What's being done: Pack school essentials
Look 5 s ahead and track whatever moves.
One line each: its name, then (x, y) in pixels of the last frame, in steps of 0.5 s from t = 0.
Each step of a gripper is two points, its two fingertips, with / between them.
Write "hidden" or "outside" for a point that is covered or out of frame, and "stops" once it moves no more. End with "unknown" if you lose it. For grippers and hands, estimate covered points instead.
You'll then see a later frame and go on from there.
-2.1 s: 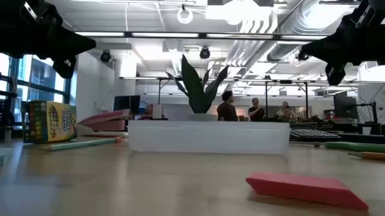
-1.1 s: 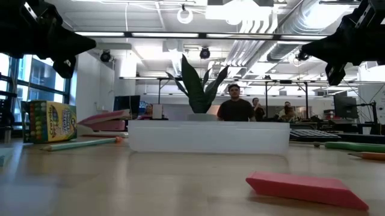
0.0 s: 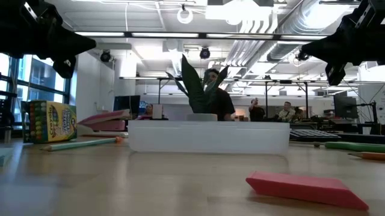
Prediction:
robot's right gripper: (301, 50)/(301, 50) (301, 50)/(301, 50) (301, 50)/(301, 50) (301, 45)/(301, 45) (312, 32)/(312, 32) (352, 48)/(352, 48) outside outside outside outside outside

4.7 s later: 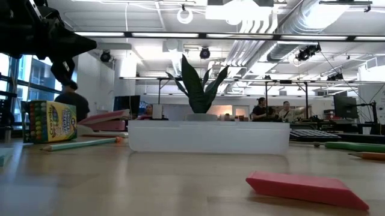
orange pencil with pink eraser cap: (372, 156) (374, 155) (345, 87) (245, 40) (213, 65) (210, 79) (209, 77) (208, 86) (209, 106) (212, 124) (217, 148)
robot's left gripper: (96, 45)/(96, 45) (96, 45)/(96, 45) (96, 44)/(96, 44) (98, 48)/(97, 45) (100, 46)/(99, 32) (99, 7)/outside (107, 24)/(108, 12) (110, 29)/(112, 19) (115, 65)/(120, 57) (119, 88)/(126, 83) (117, 107)/(124, 104)
robot's right gripper: outside outside outside (254, 50)/(254, 50) (244, 89)/(244, 89) (245, 98)/(245, 98) (253, 110)/(253, 110) (241, 91)/(241, 91) (261, 125)/(261, 125) (263, 124)/(266, 126) (253, 98)/(258, 101)

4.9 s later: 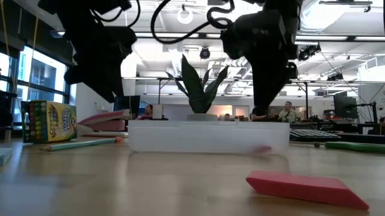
teal pencil with orange eraser cap: (83, 144) (83, 144) (78, 144) (71, 143) (73, 135) (101, 108) (125, 86) hidden hidden hidden hidden
robot's left gripper: (116, 103)/(124, 99) (116, 127)/(125, 125) (119, 139)/(128, 138) (121, 144)/(125, 143) (130, 138)/(132, 138) (147, 107)/(148, 107) (202, 57)/(203, 56) outside outside outside outside
robot's right gripper: (256, 104)/(260, 107) (244, 84)/(250, 88) (246, 84)/(251, 88) (247, 85)/(251, 88) (258, 89)/(262, 92) (262, 66)/(265, 70) (267, 26)/(270, 33) outside outside outside outside

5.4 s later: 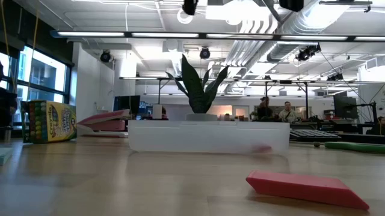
teal pencil with orange eraser cap: (270, 7) (248, 37) (232, 62) (217, 84) hidden hidden hidden hidden hidden hidden hidden
robot's left gripper: outside outside (135, 18)/(139, 7) (133, 19)/(138, 9) (134, 19)/(138, 9) (134, 19)/(138, 9) (134, 19)/(138, 9) (135, 18)/(140, 7) stops
robot's right gripper: outside (239, 36)/(239, 37) (202, 62)/(202, 63) (200, 88)/(201, 88) (210, 110)/(211, 111) (215, 101)/(219, 105) (245, 60)/(246, 62) (314, 54)/(318, 59) (380, 58)/outside outside outside

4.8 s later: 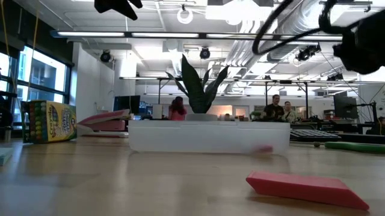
red-orange pen: hidden hidden hidden hidden (219, 107) (218, 125) (215, 142) (214, 146) stops
robot's left gripper: (136, 18)/(141, 8) (136, 18)/(141, 8) (136, 18)/(139, 7) (138, 25)/(142, 17) (138, 26)/(141, 16) (136, 21)/(139, 9) (109, 26)/(110, 11) (76, 32)/(83, 23) (56, 65)/(69, 62) (55, 91)/(71, 89) (54, 98)/(71, 97)
robot's right gripper: outside outside outside (269, 98)/(270, 100) (189, 80)/(190, 82) (194, 100)/(197, 103) (203, 83)/(210, 90) (208, 55)/(213, 63) (210, 50)/(214, 58) stops

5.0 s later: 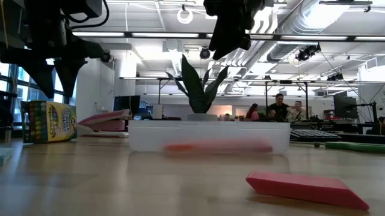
Crayola crayon box: (50, 122) (51, 122) (54, 119) (70, 104) (128, 62) (178, 52) (197, 91) (192, 111) (194, 128) (196, 137) (196, 137)
robot's left gripper: (54, 98)/(71, 97) (56, 110)/(73, 111) (61, 119)/(70, 121) (84, 102)/(86, 101) (147, 45)/(146, 40) (184, 53)/(183, 47) (197, 99)/(198, 95) (195, 109)/(196, 102) (199, 108)/(202, 95) (202, 80)/(204, 70) (183, 36)/(181, 24)
robot's right gripper: (211, 51)/(215, 59) (212, 52)/(215, 60) (215, 55)/(218, 61) (222, 59)/(227, 66) (234, 42)/(242, 48) (244, 25)/(253, 32) (246, 26)/(254, 32) (246, 26)/(254, 33) (246, 26)/(254, 33) (253, 29)/(260, 35) (283, 43)/(289, 48)

